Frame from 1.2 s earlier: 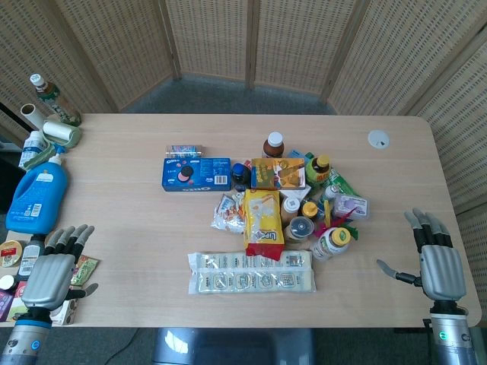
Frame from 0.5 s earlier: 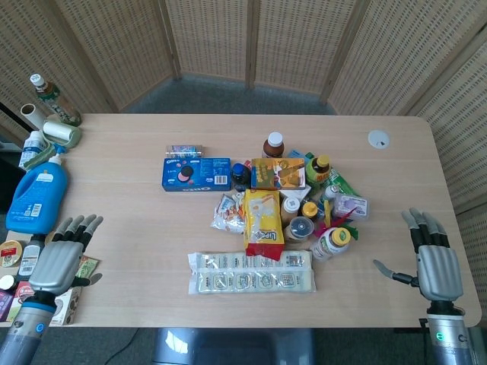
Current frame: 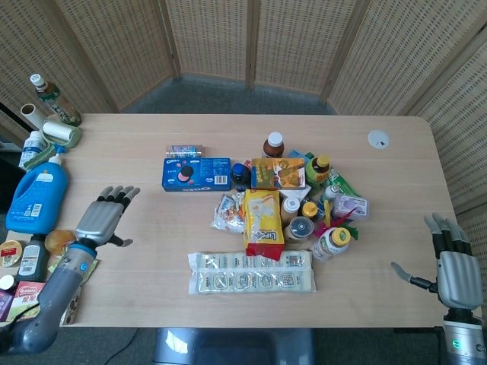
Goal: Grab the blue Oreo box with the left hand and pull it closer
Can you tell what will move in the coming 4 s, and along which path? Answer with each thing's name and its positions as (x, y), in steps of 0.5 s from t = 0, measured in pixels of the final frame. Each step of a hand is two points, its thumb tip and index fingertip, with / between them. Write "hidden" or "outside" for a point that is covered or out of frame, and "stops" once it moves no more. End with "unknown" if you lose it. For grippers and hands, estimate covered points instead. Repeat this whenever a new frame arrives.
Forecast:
blue Oreo box: (196, 174) (196, 174) (195, 177) (187, 197) (175, 226) (172, 229) (172, 228) (173, 212) (172, 176)
small white snack bag: (230, 213) (230, 213) (230, 214) (230, 227) (231, 246) stops
left robot hand: (132, 241)/(139, 189) (176, 221)/(185, 174) (187, 224)/(196, 182) (181, 240)/(191, 201) (165, 256)/(177, 218) (157, 246)/(172, 199) (163, 250)/(173, 206) (164, 233)/(172, 188) (161, 204)/(168, 148)
right robot hand: (392, 263)/(425, 217) (412, 268)/(451, 222) (421, 270)/(463, 226) (422, 270)/(466, 226) (421, 270)/(466, 225) (424, 271)/(468, 227) (424, 273)/(468, 228) (423, 274)/(467, 229) (418, 273)/(460, 229)

